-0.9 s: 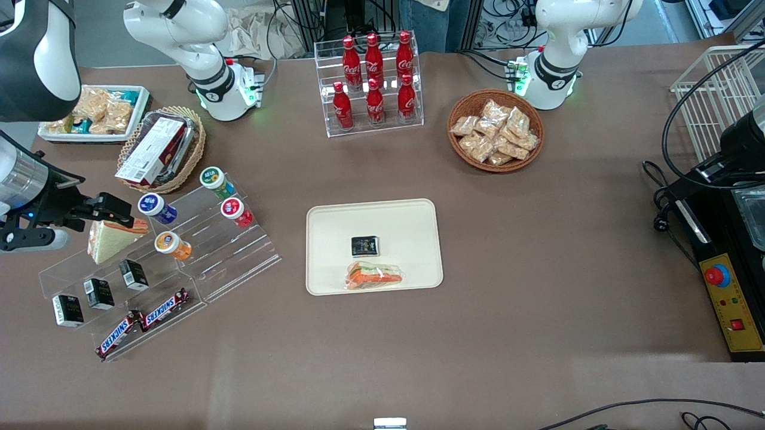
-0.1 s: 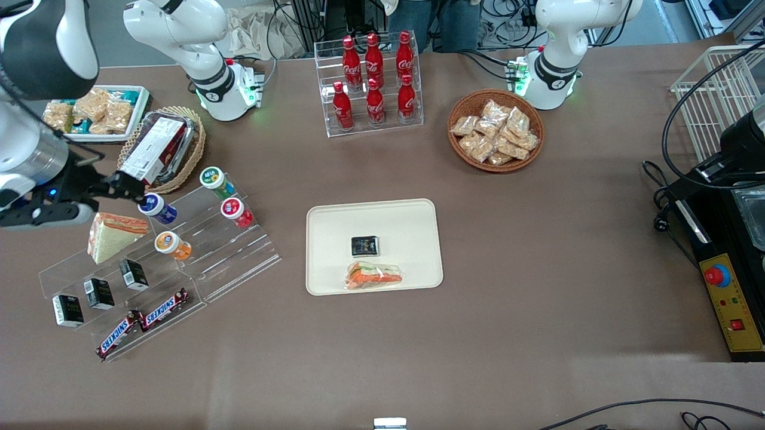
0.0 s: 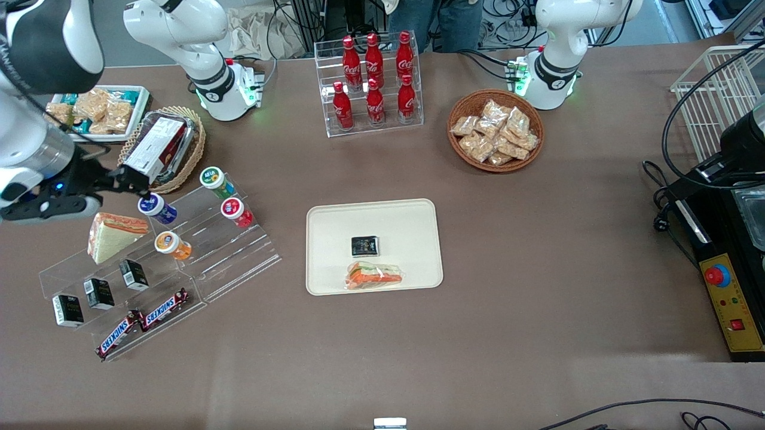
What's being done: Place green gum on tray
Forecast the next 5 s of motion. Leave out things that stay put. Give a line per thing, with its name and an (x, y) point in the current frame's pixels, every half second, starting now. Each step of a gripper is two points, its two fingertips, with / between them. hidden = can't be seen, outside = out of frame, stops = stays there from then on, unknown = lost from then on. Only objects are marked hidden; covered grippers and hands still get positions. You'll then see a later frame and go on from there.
green gum container: (216, 182) (216, 182) (216, 182) (216, 182) (216, 182) (216, 181) (217, 178) (247, 188) (278, 199) (299, 208) (310, 216)
gripper: (105, 202)/(149, 196) (139, 189)/(179, 179) (181, 191)/(217, 180) (194, 187)/(228, 175) (198, 185)/(230, 174) (206, 184)/(226, 177) (202, 176)/(223, 169) (227, 168)/(249, 162) (274, 185)/(295, 182) (294, 210)/(314, 208) (307, 220)/(326, 218)

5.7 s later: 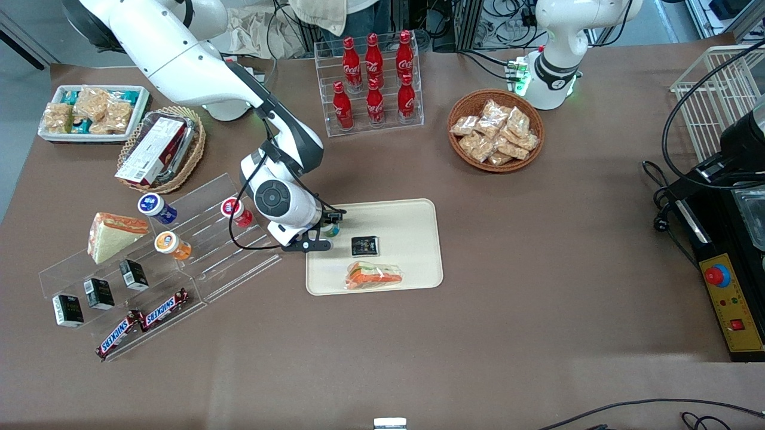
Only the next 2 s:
gripper: (319, 223)/(337, 222) (308, 227)/(338, 225) (300, 228)/(332, 226) (238, 214)/(278, 213) (146, 209)/(187, 209)

